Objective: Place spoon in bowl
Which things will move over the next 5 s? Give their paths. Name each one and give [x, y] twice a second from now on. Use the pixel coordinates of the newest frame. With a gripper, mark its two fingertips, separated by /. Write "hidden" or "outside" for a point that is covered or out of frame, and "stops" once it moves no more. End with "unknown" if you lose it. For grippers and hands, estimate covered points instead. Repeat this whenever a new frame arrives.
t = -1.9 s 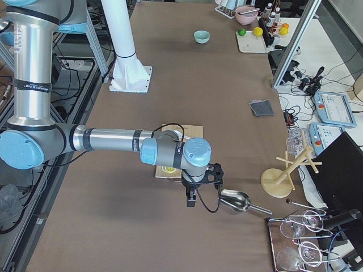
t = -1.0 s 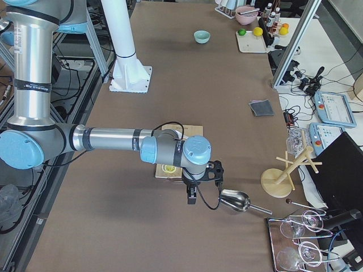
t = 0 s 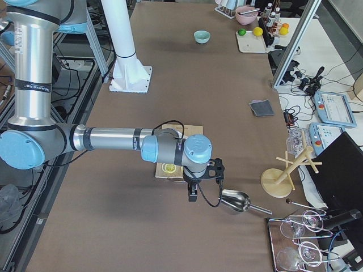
mint green bowl: [202, 37] [202, 37] [202, 37] [202, 37] [202, 37] [202, 37] [202, 37] [203, 37] [203, 37] [198, 53] [193, 67]
robot's left gripper: outside outside outside [200, 2]/[199, 6] [203, 20]/[201, 24] [205, 29]/[203, 33] [204, 34]/[203, 36] [203, 37]/[203, 37] [203, 36]/[203, 36] [197, 52]/[197, 52] [191, 68]/[191, 68]
robot's right gripper: [190, 175]/[191, 196] [191, 174]/[192, 195] [189, 168]/[190, 189] [188, 159]/[189, 179] [188, 155]/[190, 175] [188, 154]/[190, 174] [188, 154]/[190, 174] [189, 154]/[190, 174] [191, 142]/[192, 161] [194, 127]/[193, 144] [191, 122]/[188, 137]

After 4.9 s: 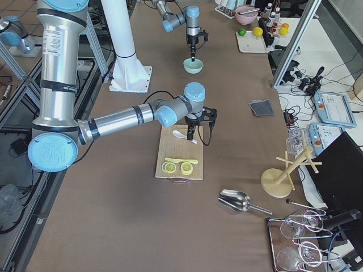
mint green bowl: [193, 66] [192, 72] [192, 75] stops
white soup spoon: [183, 136] [183, 136] [183, 136] [183, 136] [183, 136] [183, 136] [186, 126] [191, 112] [194, 98] [194, 80] [194, 78]
robot's left gripper: [191, 65]/[191, 66] [190, 71]/[190, 71] [190, 71]/[190, 71] [190, 71]/[190, 72] [190, 71]/[190, 72] [190, 71]/[190, 72] [190, 70]/[190, 72] [190, 66]/[190, 68] [191, 50]/[191, 53] [197, 39]/[195, 42] [198, 38]/[197, 41]
robot's right gripper: [192, 123]/[189, 138] [189, 124]/[187, 138] [190, 128]/[186, 141] [190, 128]/[186, 140] [190, 130]/[186, 141] [188, 132]/[184, 143] [187, 137]/[185, 141] [191, 128]/[190, 130] [197, 98]/[196, 100] [197, 78]/[196, 79] [199, 78]/[198, 79]

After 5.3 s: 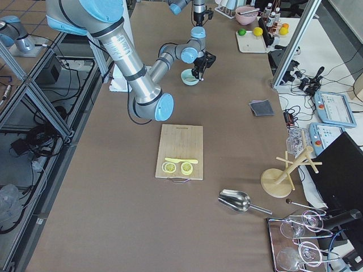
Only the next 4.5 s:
robot's left gripper: [198, 38]/[197, 41] [201, 34]/[200, 37] [206, 15]/[205, 18] outside/[200, 1] outside stops
robot's right gripper: [200, 74]/[197, 79] [204, 76]/[197, 86] [200, 102]/[197, 115] [199, 141]/[199, 158] [196, 166]/[198, 186] stops

